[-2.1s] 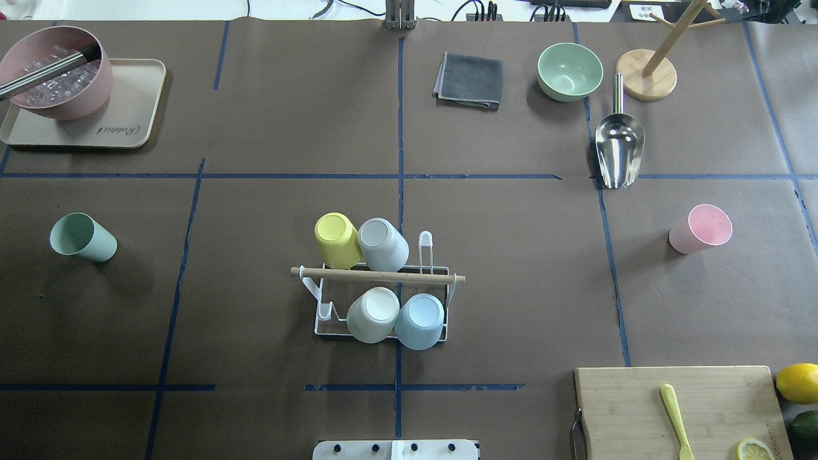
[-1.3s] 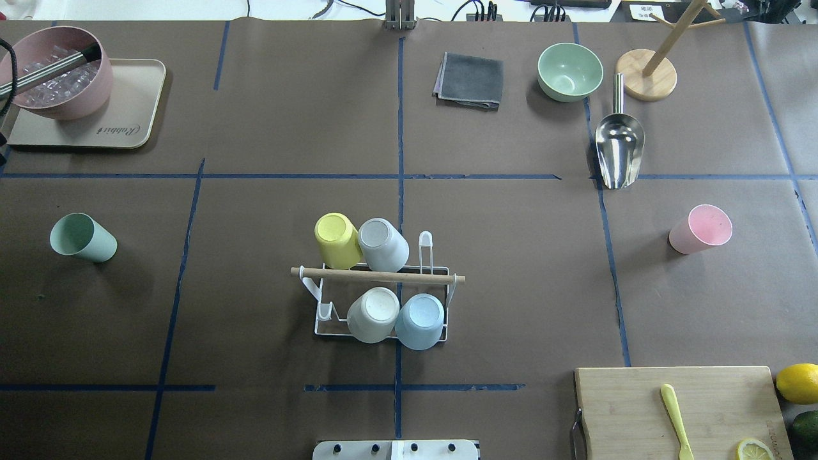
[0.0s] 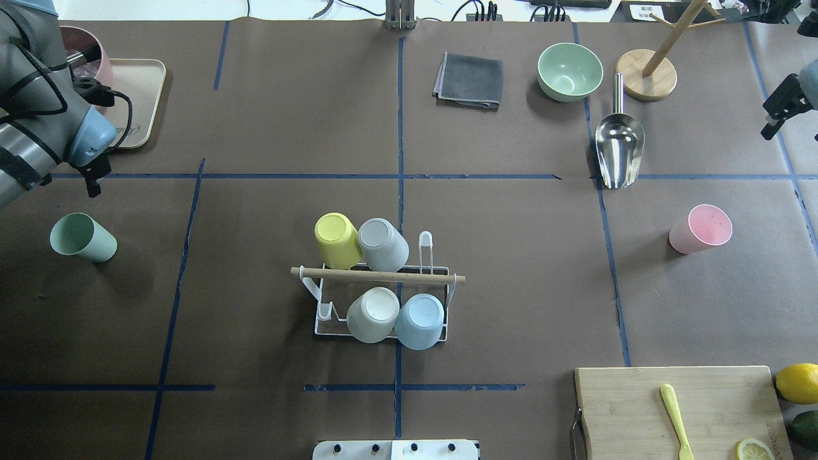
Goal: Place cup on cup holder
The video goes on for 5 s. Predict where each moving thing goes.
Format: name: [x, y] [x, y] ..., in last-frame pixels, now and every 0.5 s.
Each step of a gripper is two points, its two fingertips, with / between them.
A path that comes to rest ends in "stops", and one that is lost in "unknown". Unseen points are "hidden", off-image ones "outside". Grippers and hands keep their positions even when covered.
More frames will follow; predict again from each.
green cup: [83, 238] [83, 238] [83, 238] [83, 238] [83, 238] [82, 238] [81, 240] [80, 231] [83, 188] [110, 150] [157, 140]
pink cup: [700, 229] [700, 229] [700, 229] [700, 229] [700, 229] [700, 229] [700, 229] [701, 229] [702, 229] [696, 206] [684, 164]
robot's left gripper: [47, 184]/[93, 195] [55, 193]/[101, 202] [64, 210]/[110, 217] [63, 219]/[110, 224] [64, 229]/[112, 234] [63, 244]/[113, 249] [58, 249]/[108, 253] [63, 241]/[98, 244] [69, 197]/[103, 203] [96, 149]/[124, 161] [153, 130]/[173, 148]
robot's right gripper: [766, 139]/[817, 143] [705, 157]/[753, 162] [676, 187]/[722, 189] [669, 216]/[715, 216] [670, 230]/[715, 230] [670, 234]/[715, 234] [669, 233]/[714, 233] [669, 236]/[712, 236] [672, 241]/[705, 241] [671, 220]/[705, 221] [648, 170]/[684, 171]

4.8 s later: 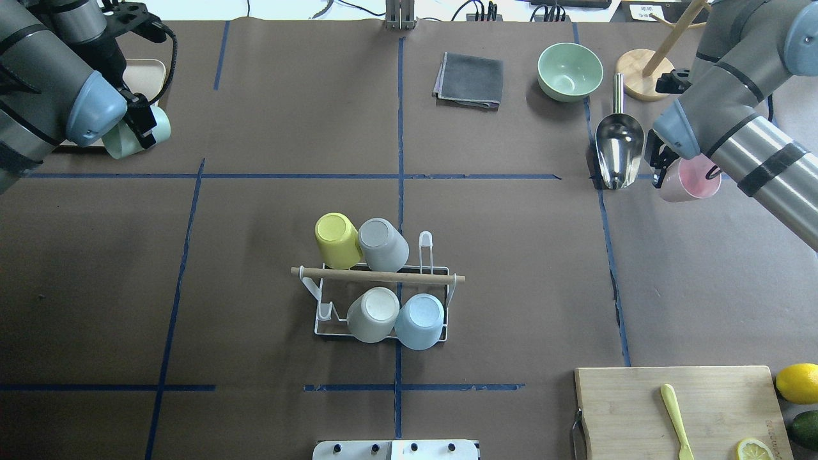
green cup: [134, 132] [197, 155] [214, 169] [227, 162] [251, 151] [274, 183] [289, 274] [310, 289] [315, 290] [320, 291] [322, 297]
pink cup: [690, 178] [673, 140] [631, 123] [591, 96] [555, 73] [503, 68] [430, 91] [392, 150] [401, 183] [410, 216] [412, 225]
robot's left gripper: [128, 130]/[151, 146] [194, 151]/[208, 175] [214, 174]/[223, 204] [235, 153]/[241, 189] [264, 147]/[269, 188] [284, 165]/[295, 209] [303, 256]/[314, 301] [327, 270]/[341, 313] [333, 269]/[348, 311] [329, 272]/[344, 312] [325, 274]/[340, 313]
robot's right gripper: [657, 187]/[691, 187] [639, 143]/[675, 143] [593, 128]/[624, 122] [556, 103]/[580, 90] [524, 78]/[544, 58] [480, 75]/[496, 47] [402, 106]/[420, 75] [362, 179]/[375, 143] [367, 243]/[374, 204] [388, 239]/[392, 201] [387, 237]/[388, 199]

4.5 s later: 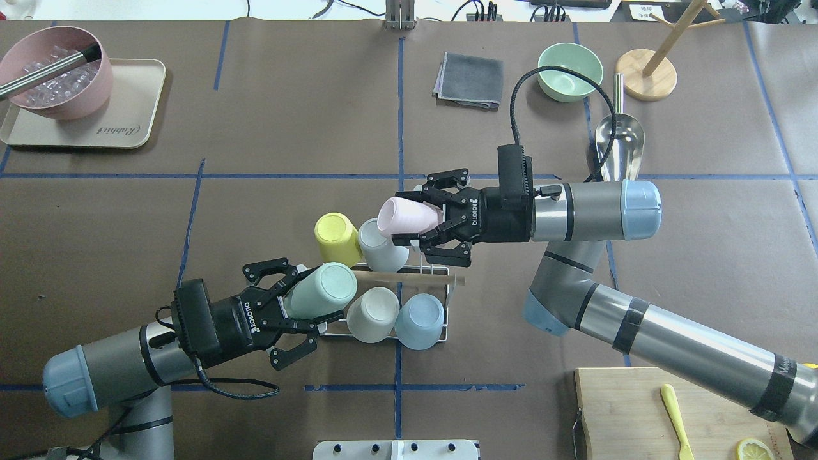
green cup: [321, 291] [323, 297] [324, 303] [324, 308] stops
pink cup: [410, 218] [412, 225] [414, 232] [419, 244] [427, 249] stops
robot's left gripper: [329, 272]/[344, 312] [325, 274]/[339, 312] [315, 271]/[330, 311] [300, 267]/[322, 322] [299, 266]/[321, 323] [283, 258]/[306, 321] [283, 236]/[310, 299] [269, 173]/[304, 224] [211, 131]/[249, 170] [120, 147]/[161, 175] [22, 168]/[69, 189]
robot's right gripper: [390, 238]/[394, 201] [385, 237]/[387, 199] [387, 250]/[388, 213] [401, 260]/[401, 214] [405, 250]/[405, 197] [399, 176]/[408, 127] [399, 119]/[421, 83] [430, 120]/[463, 95] [487, 124]/[528, 107] [533, 130]/[577, 115] [586, 139]/[629, 128]

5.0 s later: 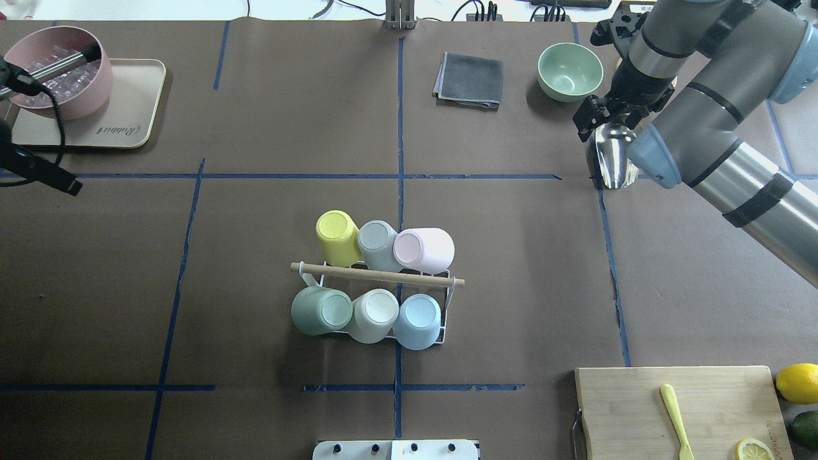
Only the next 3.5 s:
robot's left gripper: [30, 167]/[77, 188] outside outside outside outside outside stops
robot's right gripper: [582, 139]/[625, 127] [642, 148]/[688, 141] [712, 164]/[760, 160] outside outside outside stops

